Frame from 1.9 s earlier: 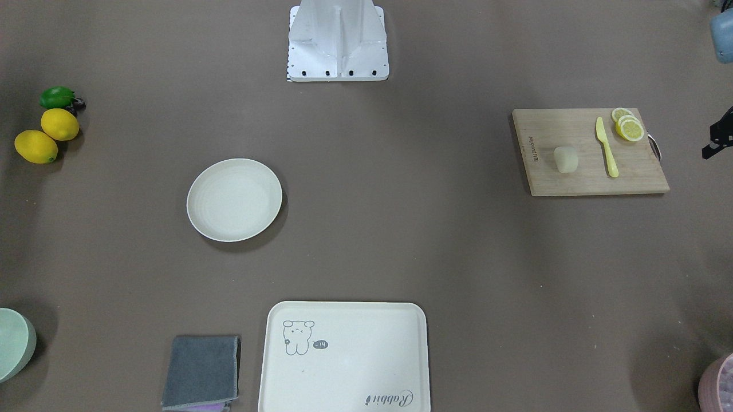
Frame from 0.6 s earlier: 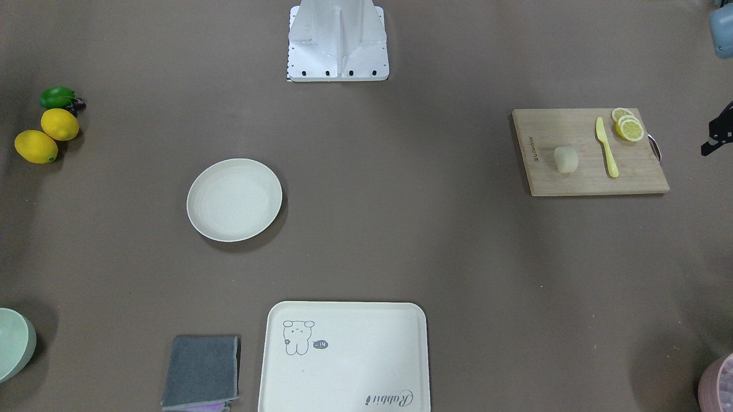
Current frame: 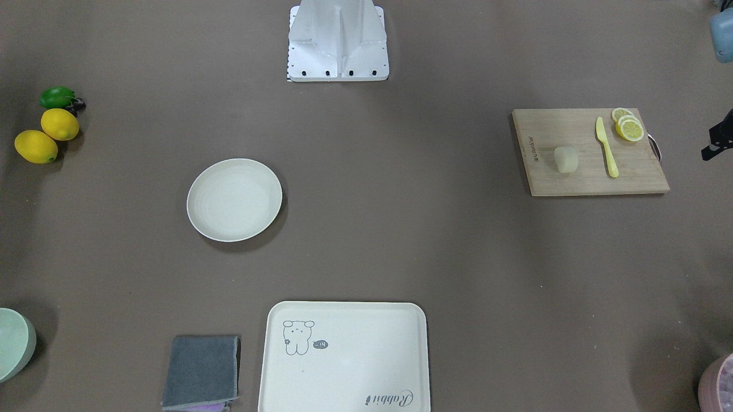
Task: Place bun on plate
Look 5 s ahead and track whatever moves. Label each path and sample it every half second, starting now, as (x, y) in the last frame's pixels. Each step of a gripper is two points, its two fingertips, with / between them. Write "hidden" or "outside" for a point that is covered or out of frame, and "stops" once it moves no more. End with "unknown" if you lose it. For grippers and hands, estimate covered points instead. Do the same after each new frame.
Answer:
robot's left gripper: outside/(703, 156) outside/(708, 153) outside/(710, 151) outside/(711, 153) outside/(710, 155) outside/(706, 157) outside/(694, 158) (727, 169)/(680, 160) stops
robot's right gripper: outside outside outside outside outside outside (83, 198)/(41, 206) (146, 202)/(114, 208) (176, 205)/(150, 211) (192, 208)/(166, 216) (198, 211)/(178, 217)

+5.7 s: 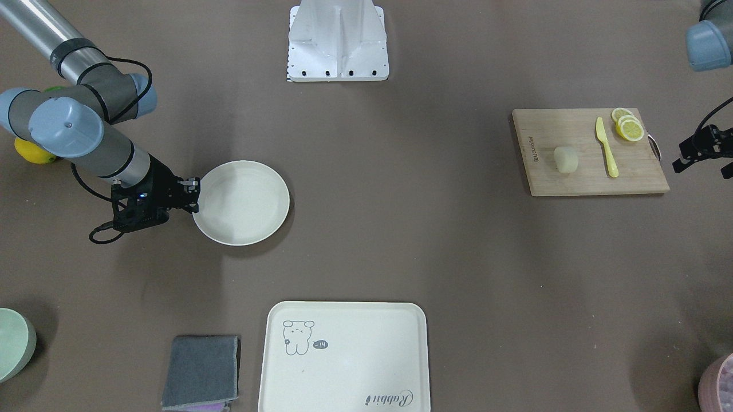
round white plate: (240, 203) (269, 198) (296, 193) (307, 192) (317, 190) (316, 194) stops
pale cream bun: (566, 159) (566, 159) (566, 159) (566, 159) (566, 159) (561, 162) (555, 165) (476, 179) (399, 181) (333, 182) (327, 187)
robot's left gripper: (719, 174)/(675, 168) (660, 166)/(620, 166) (607, 152)/(573, 154) (591, 153)/(562, 154) (583, 155)/(559, 156) (573, 158)/(561, 158) (552, 163)/(544, 163) (483, 178)/(475, 178) (386, 178)/(376, 178) (337, 180)/(328, 181) (332, 185)/(321, 186)
robot's right gripper: (198, 210)/(196, 210) (218, 208)/(216, 209) (254, 197)/(253, 197) (273, 194)/(272, 194) (276, 193)/(275, 193) (274, 196)/(269, 197) (233, 199)/(198, 204) (157, 210)/(119, 216) (89, 220)/(50, 227) (54, 224)/(13, 233) (53, 224)/(12, 233)

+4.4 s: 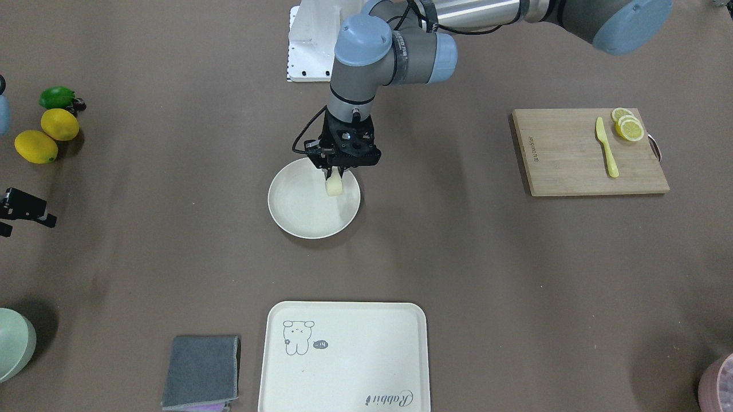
robot's left gripper: (341, 179)/(331, 179) (332, 185)/(322, 186) (334, 185)/(320, 185) (334, 184)/(320, 184) (340, 182)/(315, 183) (401, 186)/(358, 182) (572, 181)/(530, 172) (693, 164)/(653, 153) outside/(719, 151) outside outside
robot's right gripper: (55, 224)/(14, 233) (52, 224)/(11, 232) (55, 224)/(14, 233) (56, 224)/(15, 233) (57, 225)/(16, 234) (25, 230)/outside outside outside outside outside outside

